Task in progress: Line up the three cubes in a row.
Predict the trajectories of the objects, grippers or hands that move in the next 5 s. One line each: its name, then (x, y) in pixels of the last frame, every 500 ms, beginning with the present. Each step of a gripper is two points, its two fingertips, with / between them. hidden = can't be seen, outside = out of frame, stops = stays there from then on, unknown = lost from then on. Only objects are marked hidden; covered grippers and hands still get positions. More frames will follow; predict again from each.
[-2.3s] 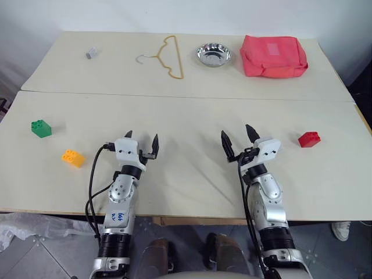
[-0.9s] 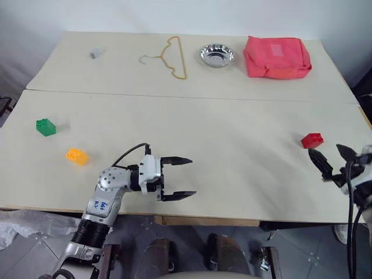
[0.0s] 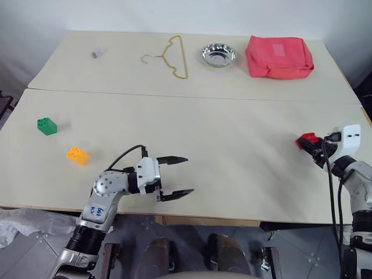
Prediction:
red cube: (307, 141) (245, 142) (238, 154) (240, 168) (241, 175) stops
green cube: (47, 126) (44, 127) (42, 128) (41, 129) (42, 128) (43, 128) (42, 128) (43, 127) (41, 128) (39, 128) (61, 94)
left gripper: (188, 159)/(194, 189) (174, 157)/(183, 185) (168, 158)/(177, 185) (167, 158)/(176, 186) (168, 159)/(176, 188) (131, 163)/(149, 183) (52, 198)/(83, 196) (7, 171)/(35, 162) (26, 128)/(40, 127) (41, 122)/(48, 126) (53, 85)/(67, 95)
right gripper: (298, 139)/(312, 137) (239, 147)/(246, 134) (234, 160)/(237, 145) (236, 174)/(238, 159) (237, 183)/(235, 161) (235, 179)/(230, 150) (225, 174)/(221, 143) (221, 171)/(220, 139) (219, 165)/(222, 133) (216, 163)/(221, 131) (229, 158)/(236, 127)

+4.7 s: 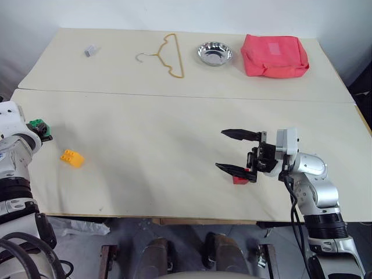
green cube: (40, 128) (93, 98) (196, 164) (208, 170) (210, 174) (208, 175) stops
yellow cube: (72, 158) (73, 158) (75, 157) (80, 153) (80, 153) hidden (78, 154) (77, 155) (77, 157) (119, 151) (165, 172)
left gripper: (40, 123)/(46, 127) (85, 89)/(99, 101) (197, 155)/(199, 169) (209, 161)/(210, 175) (211, 161)/(211, 182) (156, 127)/(166, 153) (57, 156)/(86, 165) (34, 180)/(61, 181) (65, 153)/(83, 160) (111, 146)/(119, 157) (163, 163)/(161, 178)
right gripper: (215, 164)/(220, 132) (239, 157)/(247, 127) (259, 165)/(271, 137) (260, 178)/(273, 151) (258, 178)/(270, 152) (242, 181)/(247, 151) (223, 188)/(225, 153) (220, 186)/(220, 151) (226, 186)/(228, 152) (237, 186)/(242, 153) (245, 189)/(250, 158)

